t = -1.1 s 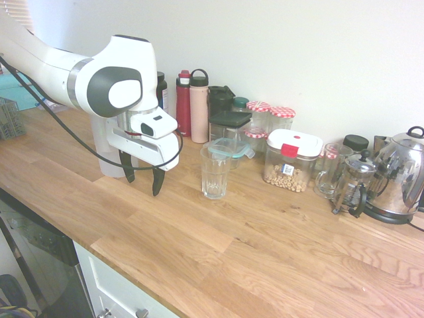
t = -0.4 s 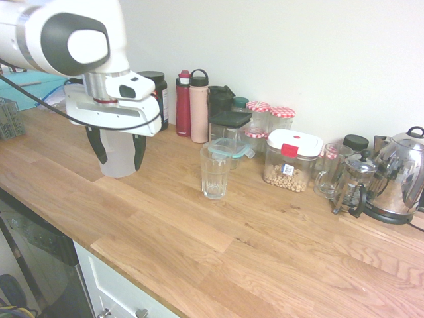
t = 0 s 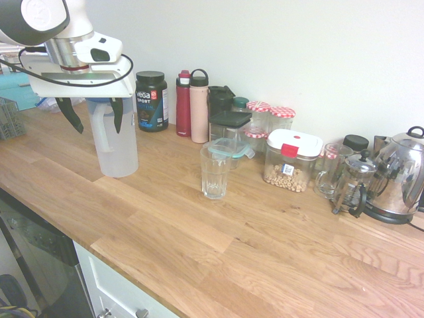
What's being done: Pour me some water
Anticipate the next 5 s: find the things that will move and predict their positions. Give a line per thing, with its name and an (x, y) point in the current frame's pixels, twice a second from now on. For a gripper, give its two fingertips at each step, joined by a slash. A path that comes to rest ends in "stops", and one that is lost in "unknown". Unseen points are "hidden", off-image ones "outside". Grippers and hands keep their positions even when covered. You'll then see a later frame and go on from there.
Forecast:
translucent pitcher with blue lid: (113, 133) (113, 133) (115, 133) (116, 132) (116, 132) (114, 131) (112, 129) (104, 141) (128, 170) (180, 177) (237, 171)
gripper: (119, 130)/(84, 131) (118, 112)/(86, 112) (126, 120)/(96, 120) (127, 123)/(100, 122) (118, 125)/(104, 125) (111, 126)/(108, 126) (106, 120)/(103, 120) (95, 134)/(92, 134) (101, 158)/(97, 157) (194, 183)/(189, 183) (265, 151)/(261, 152)

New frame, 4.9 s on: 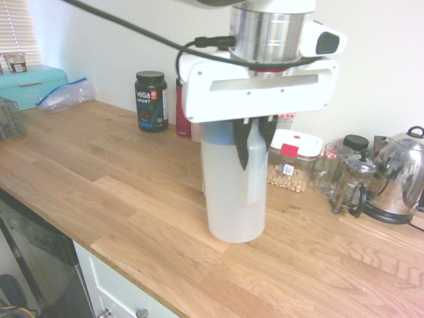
translucent pitcher with blue lid: (234, 174) (252, 154) (246, 172) (253, 168) (260, 164) (257, 163) (253, 155) (238, 157) (207, 175) (166, 158) (119, 112)
gripper: (259, 156)/(255, 157) (270, 126)/(266, 128) (254, 139)/(251, 141) (258, 130)/(255, 132) (256, 126)/(254, 128) (254, 127)/(252, 129) (261, 120)/(258, 122) (246, 131)/(241, 132) (208, 166)/(204, 165) (150, 153)/(146, 152) (89, 110)/(87, 110)

